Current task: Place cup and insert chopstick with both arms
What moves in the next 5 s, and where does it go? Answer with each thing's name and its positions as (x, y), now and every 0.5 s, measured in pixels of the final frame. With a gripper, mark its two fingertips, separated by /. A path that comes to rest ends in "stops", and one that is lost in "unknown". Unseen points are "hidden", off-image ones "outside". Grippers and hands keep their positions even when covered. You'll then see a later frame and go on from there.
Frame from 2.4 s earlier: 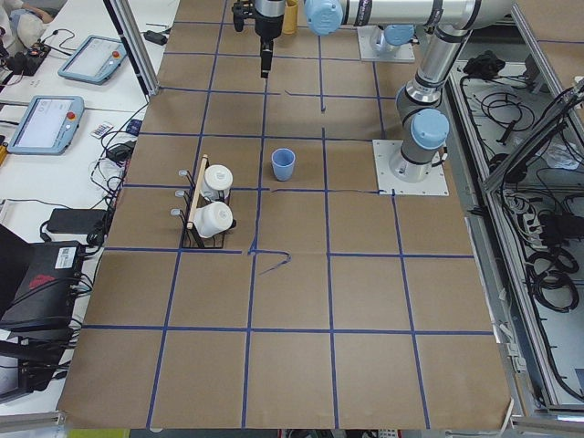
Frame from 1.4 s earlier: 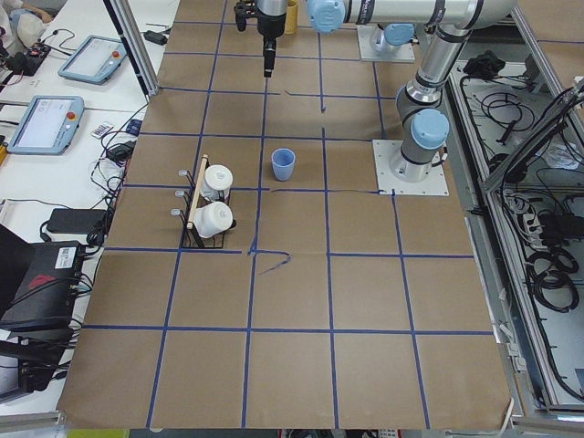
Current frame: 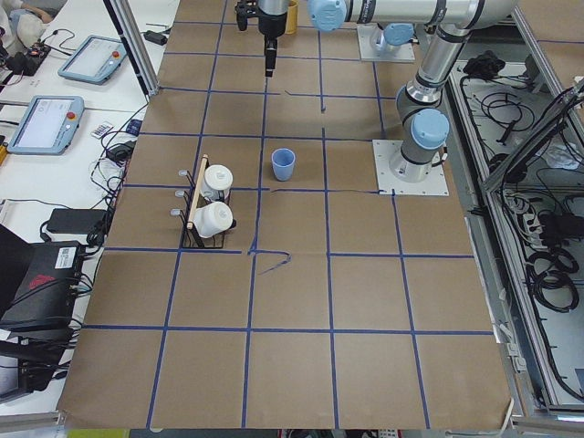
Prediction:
light blue cup: (283, 164) (283, 164) (283, 164) (283, 164) (283, 164) (283, 164) (283, 162) (282, 159) (280, 137) (277, 98) (285, 85)
left gripper: (269, 77)/(269, 72) (269, 85)/(269, 80) (269, 94)/(269, 88) (272, 110)/(272, 104) (279, 137)/(279, 130) (286, 165)/(285, 156) (289, 174)/(288, 166) (288, 165)/(287, 160) (286, 141)/(285, 138) (284, 102)/(283, 98) (291, 89)/(290, 85)

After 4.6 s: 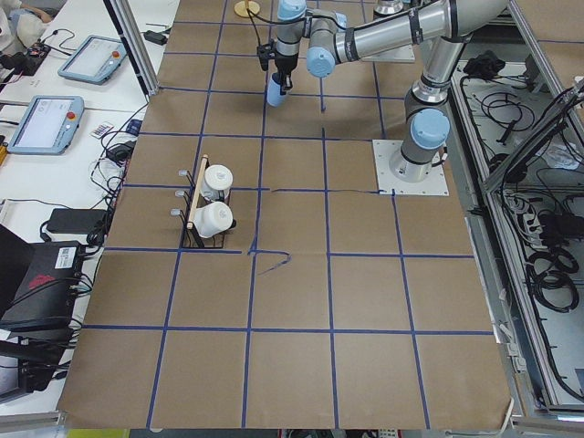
light blue cup: (276, 90) (287, 84) (296, 80) stops
left gripper: (284, 94)/(283, 90) (293, 87)/(292, 84) (301, 83)/(300, 80) (302, 86)/(301, 82) (303, 88)/(302, 84) (295, 86)/(294, 81) (286, 84)/(286, 78) (279, 78)/(279, 73) (276, 77)/(276, 72) (272, 75)/(272, 71) (268, 74)/(268, 70)

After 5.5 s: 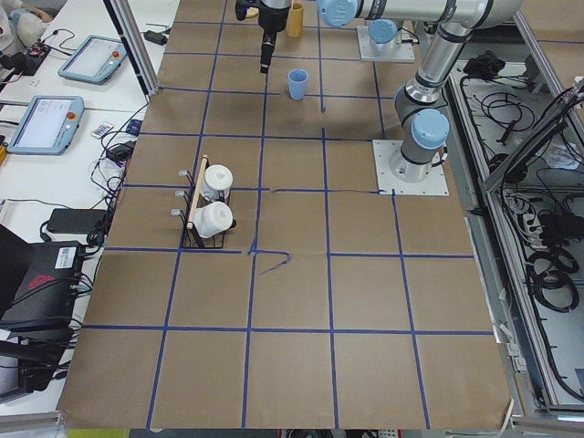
pink chopstick: hidden hidden hidden hidden hidden (282, 30) (290, 40) (296, 49) (297, 52) (297, 55) (293, 64)
right gripper: outside outside outside outside outside (287, 16)/(290, 16) (291, 24)/(295, 25) (295, 32)/(299, 32) (295, 34)/(299, 34) (295, 36)/(299, 36) (289, 33)/(301, 32)

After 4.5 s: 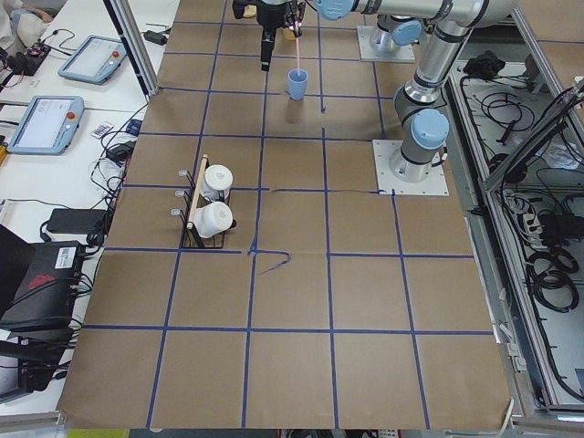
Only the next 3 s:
pink chopstick: (297, 55) (294, 63) (290, 71) stops
right gripper: (296, 36)/(299, 36) (290, 33)/(301, 33) (284, 30)/(303, 29) outside outside outside outside

